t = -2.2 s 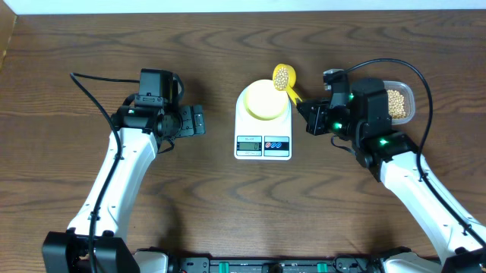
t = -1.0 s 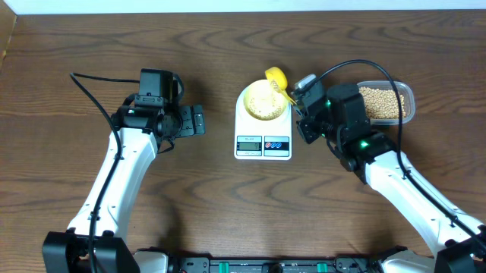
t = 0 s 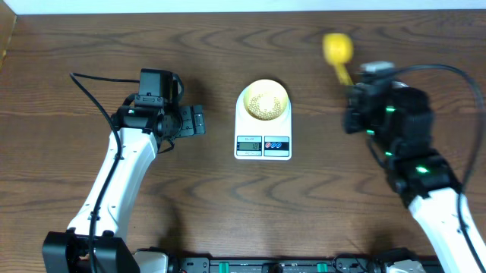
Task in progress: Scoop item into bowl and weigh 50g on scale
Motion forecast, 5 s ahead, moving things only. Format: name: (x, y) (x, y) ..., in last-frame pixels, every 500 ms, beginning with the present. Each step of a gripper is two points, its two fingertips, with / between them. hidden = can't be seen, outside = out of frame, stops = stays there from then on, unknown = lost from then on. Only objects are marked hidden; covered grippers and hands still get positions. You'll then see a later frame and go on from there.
yellow measuring scoop: (339, 55) (401, 104) (390, 105) (380, 100) (388, 98) (395, 96) (377, 90) (343, 80) (307, 77) (283, 84) (276, 85)
robot's right gripper: (352, 90)/(352, 90) (400, 130)/(400, 130) (391, 124)/(391, 124) (372, 125)/(372, 125) (381, 123)/(381, 123) (399, 120)/(399, 120) (400, 116)/(400, 116) (358, 103)/(358, 103) (319, 100)/(319, 100) (295, 111)/(295, 111) (288, 113)/(288, 113)

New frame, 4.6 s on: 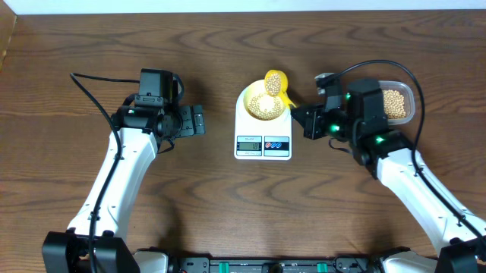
yellow measuring scoop: (279, 86) (276, 85) (272, 85) (277, 82) (279, 80) (278, 81) (277, 83) (274, 86) (273, 86) (275, 84) (278, 73)
robot's left gripper: (164, 124)/(199, 120) (164, 124)/(199, 120) (190, 131)/(222, 132) (213, 145)/(240, 155) (208, 149)/(237, 158) (205, 148)/(235, 158) stops
robot's right gripper: (293, 112)/(293, 112) (289, 113)/(289, 113) (289, 111)/(289, 111) (295, 105)/(295, 105) (295, 105)/(295, 105) (295, 106)/(295, 106) (293, 108)/(293, 108) (293, 110)/(293, 110) (294, 110)/(294, 110) (297, 108)/(297, 108) (294, 100)/(294, 100)

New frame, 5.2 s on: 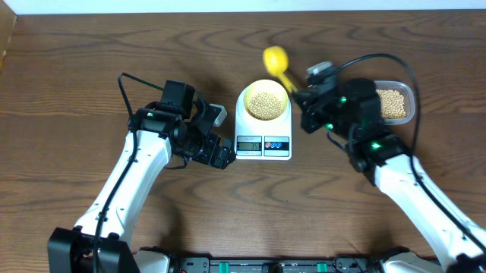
yellow measuring scoop: (279, 65) (348, 82) (417, 99) (399, 101) stops
robot's left gripper: (204, 147)/(234, 158) (204, 148)/(234, 158) (204, 148)/(234, 158) (204, 148)/(234, 158) (204, 148)/(234, 158) (211, 145)/(239, 158) (198, 158)/(228, 181) (202, 139)/(232, 161) (201, 132)/(232, 154) (197, 131)/(228, 151) (197, 128)/(229, 148)
robot's right gripper: (298, 92)/(298, 92) (405, 102)/(405, 102) (412, 126)/(412, 126) (398, 124)/(398, 124) stops

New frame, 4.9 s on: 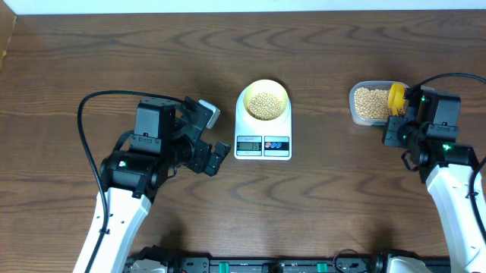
yellow measuring scoop: (396, 99) (399, 99) (384, 102) (387, 98) (391, 95) (385, 92) (353, 70) (310, 63) (286, 76) (275, 88) (276, 88)
robot's right gripper: (397, 123)/(397, 123) (397, 123)/(397, 123) (377, 124)/(377, 124) (376, 123)/(376, 123) (391, 117)/(391, 117) (391, 116)/(391, 116) (362, 95)/(362, 95) (321, 87)/(321, 87) (293, 105)/(293, 105) (292, 115)/(292, 115) (293, 112)/(293, 112)

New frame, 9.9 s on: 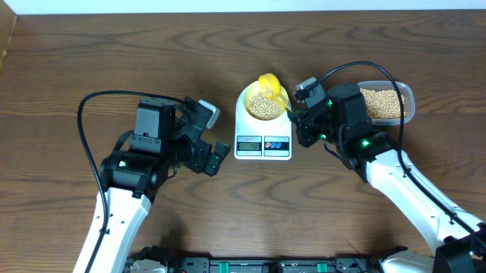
yellow measuring scoop: (273, 89) (273, 90) (273, 91) (273, 91) (274, 92) (274, 92) (274, 90) (273, 89) (274, 89) (277, 88) (315, 81)
robot's right gripper: (291, 114)/(291, 114) (292, 116)/(292, 116) (292, 116)/(292, 116) (291, 121)/(291, 121) (292, 117)/(292, 117) (293, 117)/(293, 117) (294, 113)/(294, 113) (292, 114)/(292, 114) (291, 114)/(291, 114) (291, 114)/(291, 114) (318, 97)/(318, 97)

